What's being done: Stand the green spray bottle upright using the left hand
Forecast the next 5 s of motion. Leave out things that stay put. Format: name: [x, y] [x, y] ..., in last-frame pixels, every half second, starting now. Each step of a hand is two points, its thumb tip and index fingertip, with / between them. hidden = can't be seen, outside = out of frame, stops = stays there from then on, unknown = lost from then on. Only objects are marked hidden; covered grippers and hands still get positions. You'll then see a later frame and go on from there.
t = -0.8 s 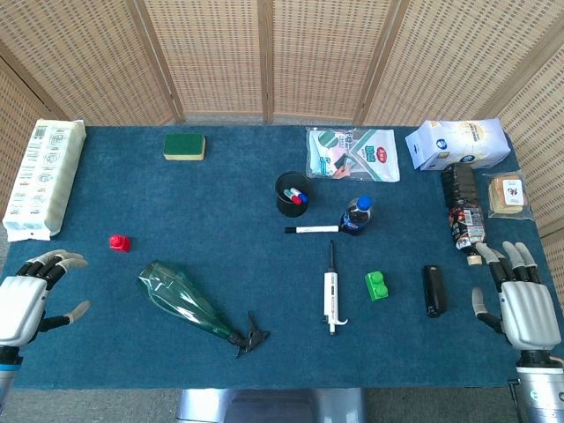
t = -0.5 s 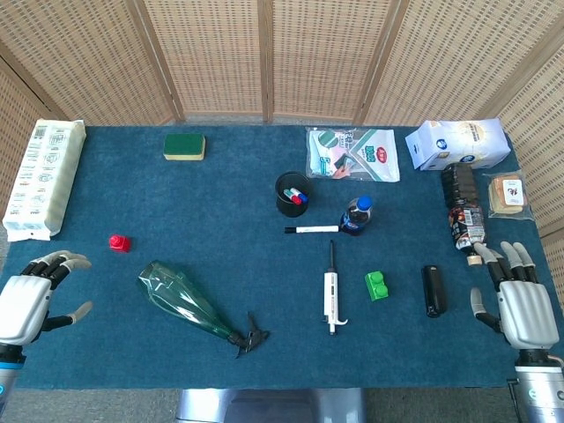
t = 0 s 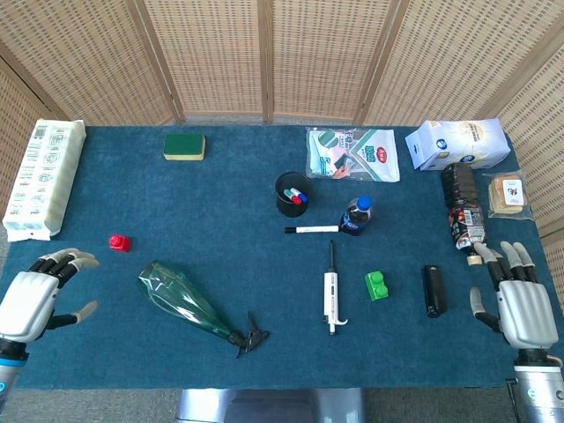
green spray bottle: [194, 304] [194, 304] [194, 304] [194, 304] [194, 303] [195, 299] [200, 289] [197, 281] [199, 259] [200, 243] [211, 246]
left robot hand: [96, 303]/[98, 263] [136, 319]/[157, 281] [179, 329]/[214, 296] [215, 333]/[248, 309] [229, 334]/[254, 316] [232, 332]/[252, 316] [233, 329]/[252, 313] [227, 314]/[248, 288] [215, 268]/[214, 241] [193, 234]/[194, 217] [207, 240]/[208, 220]
right robot hand: [474, 288]/[476, 244] [481, 290]/[484, 245] [491, 292]/[496, 247] [505, 296]/[512, 250] [513, 298]/[521, 252] [518, 300]/[528, 253] [521, 300]/[532, 254] [514, 299]/[524, 252] [498, 295]/[506, 249] [495, 294]/[503, 248] [505, 297]/[515, 251]

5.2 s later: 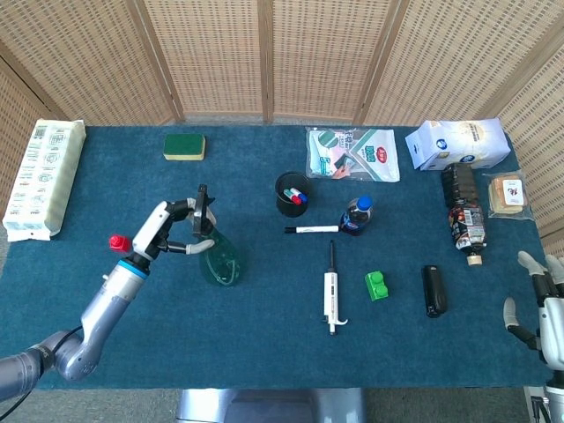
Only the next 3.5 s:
green spray bottle: [217, 247] [220, 256] [221, 256] [231, 259] stops
left robot hand: [213, 242]/[215, 222] [212, 256]/[216, 233] [212, 260]/[219, 227] [210, 265]/[217, 216] [203, 267]/[208, 211] [150, 274]/[146, 217] [79, 295]/[68, 244] [48, 309]/[36, 267]
right robot hand: [509, 299]/[520, 252] [510, 298]/[521, 251] [512, 299]/[523, 252] [512, 299]/[523, 251] [511, 298]/[522, 250] [506, 294]/[513, 249] [502, 291]/[502, 251] [499, 288]/[496, 251]

